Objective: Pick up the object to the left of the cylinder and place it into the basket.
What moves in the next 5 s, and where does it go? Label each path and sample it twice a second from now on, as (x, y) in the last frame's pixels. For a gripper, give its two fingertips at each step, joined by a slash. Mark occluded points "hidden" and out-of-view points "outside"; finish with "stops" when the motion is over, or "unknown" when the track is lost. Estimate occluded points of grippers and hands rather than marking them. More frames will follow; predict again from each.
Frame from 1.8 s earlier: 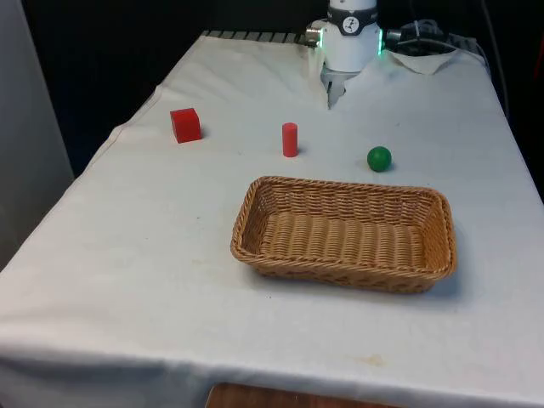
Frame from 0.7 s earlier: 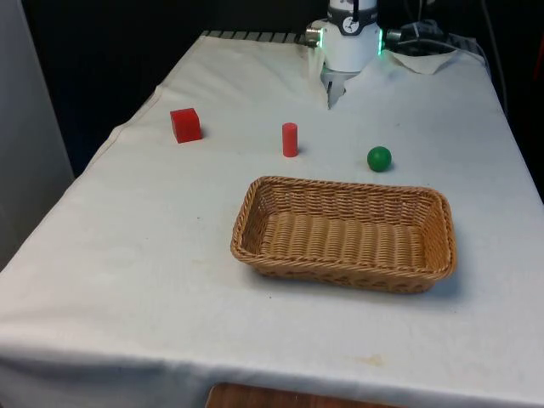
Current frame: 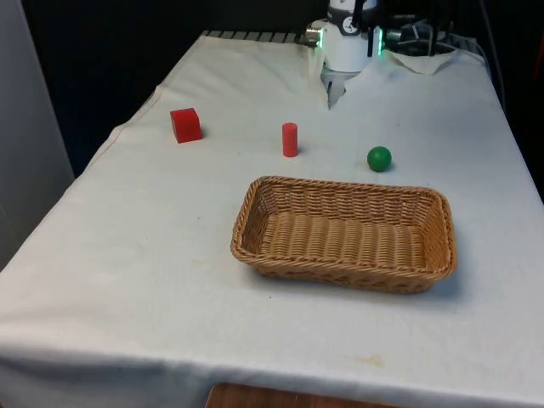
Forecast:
green ball: (379, 159) (379, 159) (379, 159) (379, 159) (379, 159) (379, 159) (375, 158) (371, 157) (368, 157) (369, 157) (372, 154)
black two-finger gripper: (370, 55)/(431, 55) (366, 80)/(425, 81) (360, 98)/(418, 100) (355, 116)/(410, 120) (351, 132)/(405, 135) (346, 145)/(399, 149) (347, 154)/(392, 158) (349, 163)/(384, 167) (353, 165)/(381, 168) (353, 165)/(383, 168) (355, 163)/(386, 167)

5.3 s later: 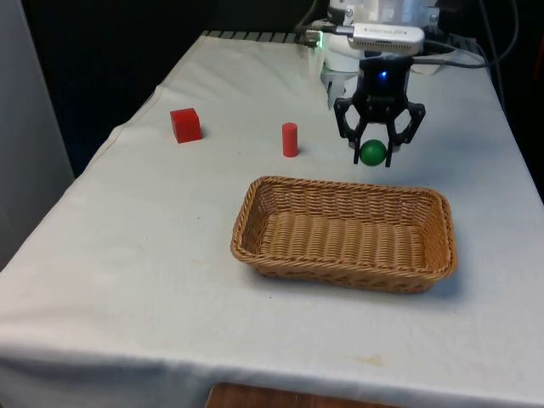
green ball: (373, 153) (375, 149) (372, 160) (367, 183) (354, 205) (338, 225) (334, 225) (333, 219) (332, 214) stops
black two-finger gripper: (355, 162)/(388, 166) (356, 159)/(390, 162) (353, 170)/(388, 174) (346, 192)/(382, 198) (333, 213)/(369, 221) (317, 231)/(353, 240) (310, 226)/(354, 237) (305, 215)/(359, 229) (300, 204)/(364, 221) (293, 191)/(360, 208) (286, 179)/(353, 195)

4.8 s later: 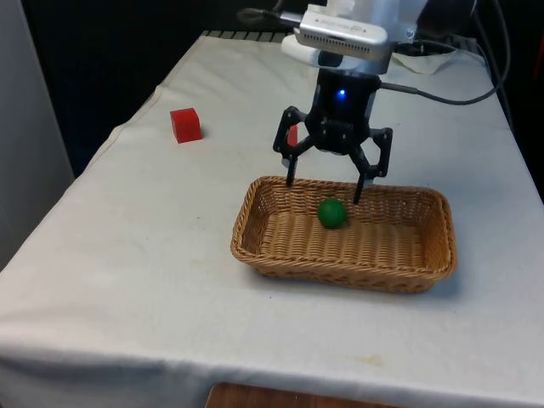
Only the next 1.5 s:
black two-finger gripper: (288, 185)/(355, 202) (282, 168)/(349, 184) (292, 137)/(357, 148) (298, 121)/(362, 129)

